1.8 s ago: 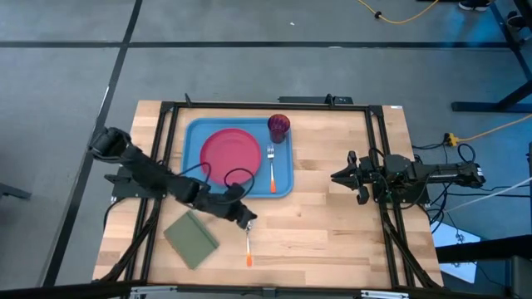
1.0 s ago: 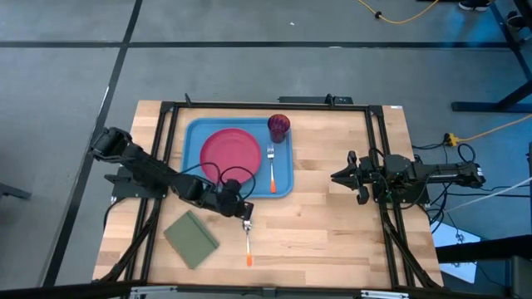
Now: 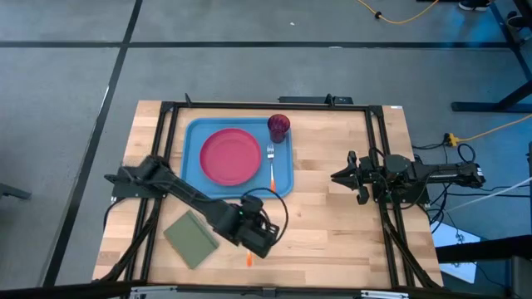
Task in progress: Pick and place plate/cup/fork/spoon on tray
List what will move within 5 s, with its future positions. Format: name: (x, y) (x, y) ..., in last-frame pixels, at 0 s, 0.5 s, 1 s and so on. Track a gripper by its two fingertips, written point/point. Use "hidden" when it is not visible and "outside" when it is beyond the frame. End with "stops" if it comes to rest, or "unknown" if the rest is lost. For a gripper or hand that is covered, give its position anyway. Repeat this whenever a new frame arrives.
robot's left gripper: (259, 220)/(259, 220) (259, 224)/(259, 224) (260, 221)/(260, 221) (258, 227)/(259, 228) (260, 230)/(261, 230) (260, 229)/(260, 229) (255, 231)/(259, 232) (246, 234)/(254, 235) (243, 235)/(251, 236) (245, 234)/(252, 234) (248, 232)/(249, 232)

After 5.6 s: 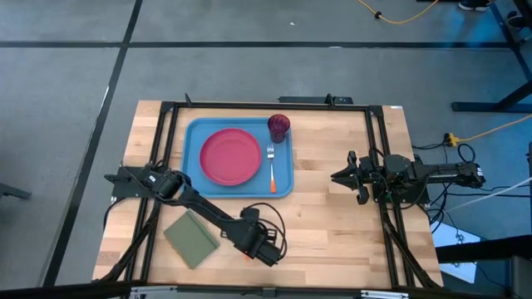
orange-handled spoon: (247, 237) (232, 203) (211, 181) (193, 169) stops
robot's left gripper: (249, 228)/(249, 228) (240, 198)/(240, 198) (219, 177)/(219, 177) (195, 165)/(196, 165) (193, 160)/(193, 160) (193, 161)/(193, 161) (194, 162)/(194, 162) (194, 162)/(195, 162) (193, 161)/(197, 161) (193, 156)/(195, 156) (197, 160)/(199, 161)

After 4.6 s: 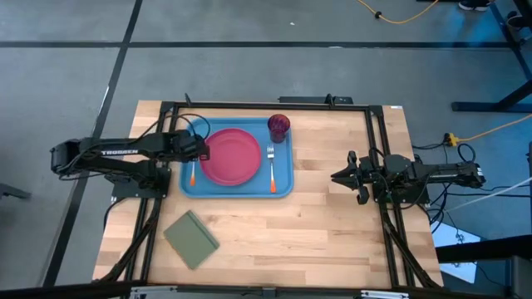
robot's left gripper: (193, 154)/(196, 154) (201, 160)/(203, 160) (224, 172)/(224, 173) (213, 178)/(213, 178) (209, 179)/(209, 179) (213, 167)/(212, 168) stops

